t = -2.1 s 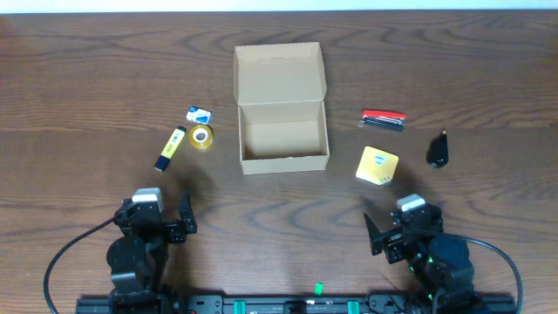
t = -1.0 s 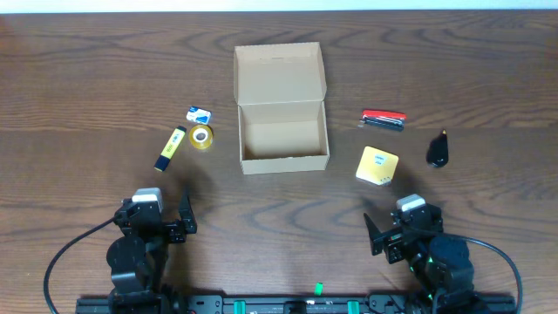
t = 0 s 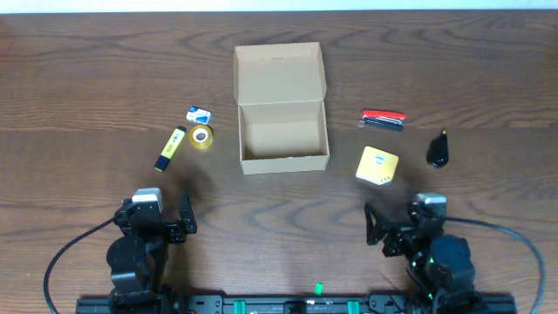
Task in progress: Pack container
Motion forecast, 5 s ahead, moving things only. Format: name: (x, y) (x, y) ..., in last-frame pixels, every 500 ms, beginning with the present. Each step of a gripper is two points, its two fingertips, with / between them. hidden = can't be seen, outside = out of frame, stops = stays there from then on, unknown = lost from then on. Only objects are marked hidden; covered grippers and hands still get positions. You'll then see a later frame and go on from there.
yellow sticky note pad: (377, 166) (377, 166) (377, 166) (377, 166) (377, 166) (377, 166) (377, 165) (377, 165) (355, 152) (320, 131) (284, 110)
robot's right gripper: (369, 205)/(406, 204) (370, 192)/(398, 196) (358, 187)/(392, 195) (353, 148)/(391, 163) (358, 148)/(394, 167) (360, 156)/(399, 168) (360, 167)/(399, 176) (362, 166)/(395, 171) (358, 158)/(387, 163) (351, 88)/(383, 92) (276, 108)/(309, 102)

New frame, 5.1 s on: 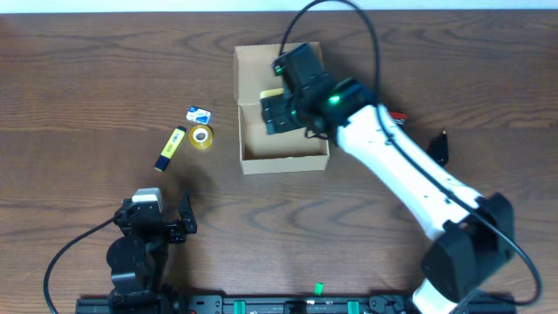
yellow sticky note pad: (277, 106) (272, 119) (267, 133) (263, 144) (262, 147) stops
robot's right gripper: (266, 115)/(299, 108) (250, 136)/(281, 130) (250, 140)/(281, 136) (249, 146)/(279, 143) (246, 149)/(279, 146) (244, 149)/(280, 146) (250, 125)/(288, 117) (322, 77)/(364, 55) (387, 76)/(425, 53) (371, 118)/(397, 90) (375, 136)/(393, 107)

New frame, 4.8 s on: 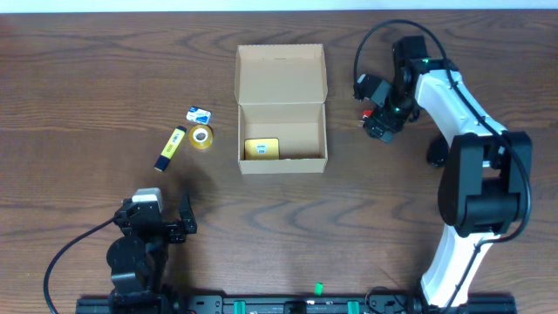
red and black stapler: (384, 120) (384, 120) (384, 120) (384, 120) (364, 101) (331, 70) (308, 90) (285, 110) (266, 126) stops
robot's right gripper: (372, 134)/(391, 105) (379, 134)/(394, 108) (375, 130)/(388, 108) (376, 123)/(382, 114) (364, 121)/(370, 115) (320, 68)/(326, 59) (281, 113)/(283, 104) (275, 125)/(275, 116) (259, 131)/(259, 122) (259, 131)/(259, 122) (261, 135)/(261, 117)

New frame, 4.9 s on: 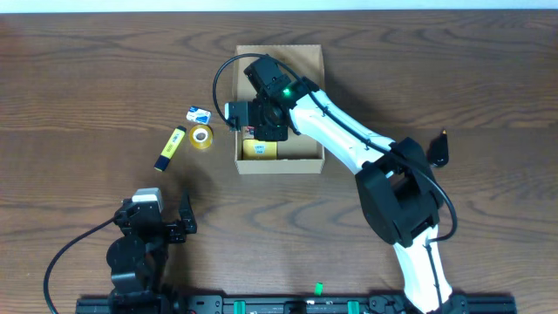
robot's left gripper: (142, 192)/(186, 190) (142, 192)/(186, 190) (142, 192)/(186, 190) (142, 192)/(186, 190) (142, 192)/(186, 190) (144, 192)/(187, 190) (163, 189)/(202, 190) (134, 157)/(182, 156) (140, 128)/(186, 129) (155, 131)/(196, 131) (179, 133)/(217, 137)
robot's right gripper: (261, 135)/(261, 117) (263, 137)/(264, 117) (284, 129)/(293, 104) (360, 112)/(380, 100) (358, 107)/(380, 98) (354, 120)/(378, 108) (362, 141)/(399, 116) (370, 161)/(411, 129) (377, 165)/(421, 132) stops

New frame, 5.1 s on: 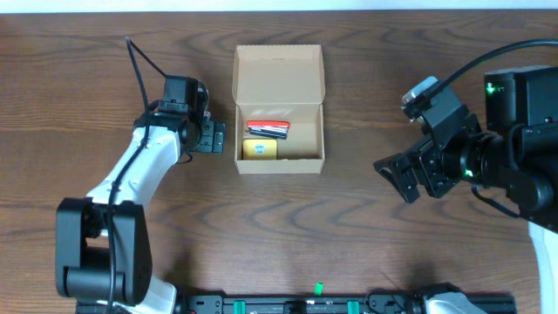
robot's left gripper: (179, 133)/(217, 138) (182, 134)/(220, 137) (185, 135)/(223, 132) (187, 138)/(219, 132) (187, 137)/(216, 132) (188, 138)/(215, 133) (191, 138)/(210, 135) (191, 99)/(211, 96) (278, 121)/(297, 131) (291, 132)/(308, 143) (293, 132)/(310, 141)

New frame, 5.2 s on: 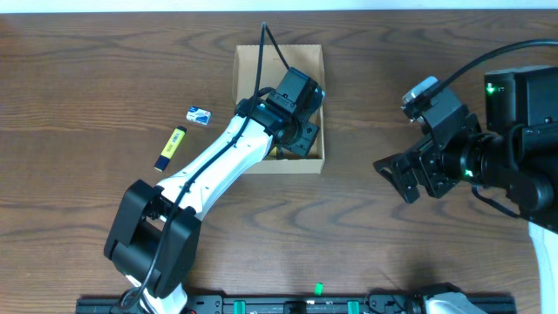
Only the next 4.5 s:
yellow tape roll: hidden hidden hidden (296, 145) (297, 145) hidden hidden hidden hidden (305, 153)
robot's left gripper: (294, 131)/(311, 141) (290, 122)/(309, 128) (286, 121)/(306, 126) (289, 135)/(308, 140) (288, 139)/(308, 142) (297, 143)/(316, 146) (295, 142)/(319, 146) (293, 144)/(317, 148) (270, 125)/(301, 131) (210, 142)/(246, 152)
robot's right gripper: (377, 165)/(421, 132) (377, 165)/(421, 132) (377, 165)/(421, 132) (377, 165)/(421, 132) (377, 165)/(421, 132) (377, 165)/(421, 132) (377, 165)/(421, 132) (377, 165)/(421, 132) (385, 156)/(433, 123) (386, 156)/(433, 123)

